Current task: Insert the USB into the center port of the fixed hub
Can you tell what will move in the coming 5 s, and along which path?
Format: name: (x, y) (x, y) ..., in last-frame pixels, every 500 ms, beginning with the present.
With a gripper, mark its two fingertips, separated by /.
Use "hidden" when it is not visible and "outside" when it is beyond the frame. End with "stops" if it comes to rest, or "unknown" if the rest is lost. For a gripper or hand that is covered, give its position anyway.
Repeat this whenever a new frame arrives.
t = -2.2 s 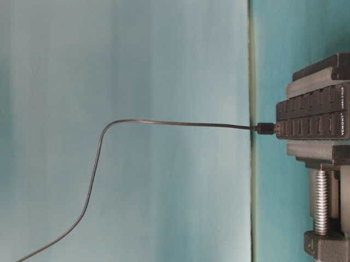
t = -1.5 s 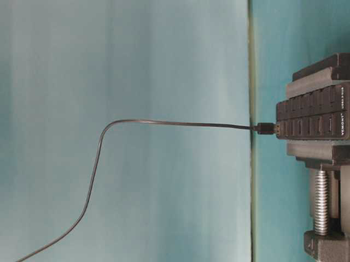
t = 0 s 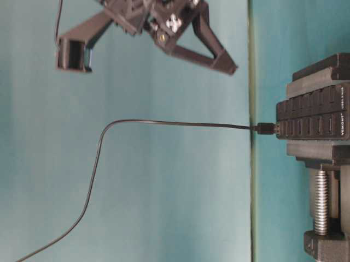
black USB plug with cable: (269, 129) (269, 129) (269, 129) (269, 129) (269, 129) (269, 129) (269, 129) (269, 129) (262, 128) (250, 125) (227, 125)
robot's right gripper: (235, 75)/(235, 75) (240, 94)/(240, 94) (254, 104)/(253, 104) (255, 113)/(240, 112) (262, 130)/(239, 126) (266, 133)/(243, 128) (271, 136)/(250, 130) (270, 137)/(260, 135) (267, 137)/(263, 136) (250, 138)/(247, 137) (219, 132)/(218, 131)

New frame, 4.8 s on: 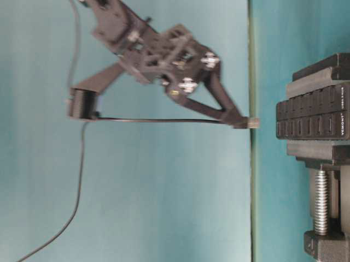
black USB plug with cable: (243, 123) (218, 127) (221, 128) (231, 129) (256, 128) (274, 127) (282, 127) (282, 127) (288, 129) (292, 128) (293, 128)
robot's right gripper: (240, 130)/(238, 129) (213, 133)/(211, 132) (214, 134)/(212, 133) (229, 136)/(227, 135) (252, 136)/(249, 135) (274, 136)/(271, 135) (283, 136)/(280, 135) (284, 136)/(281, 135) (292, 133)/(289, 133) (301, 129)/(298, 128) (309, 124)/(305, 124)

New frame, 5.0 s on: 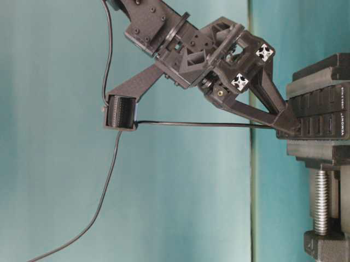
robot's right gripper: (309, 124)/(305, 124) (308, 125)/(304, 124) (314, 125)/(298, 123) (317, 126)/(295, 122) (316, 127)/(293, 123) (312, 125)/(289, 121) (301, 126)/(280, 122) (276, 126)/(258, 122) (259, 113)/(243, 111) (256, 96)/(240, 97) (257, 96)/(241, 97)

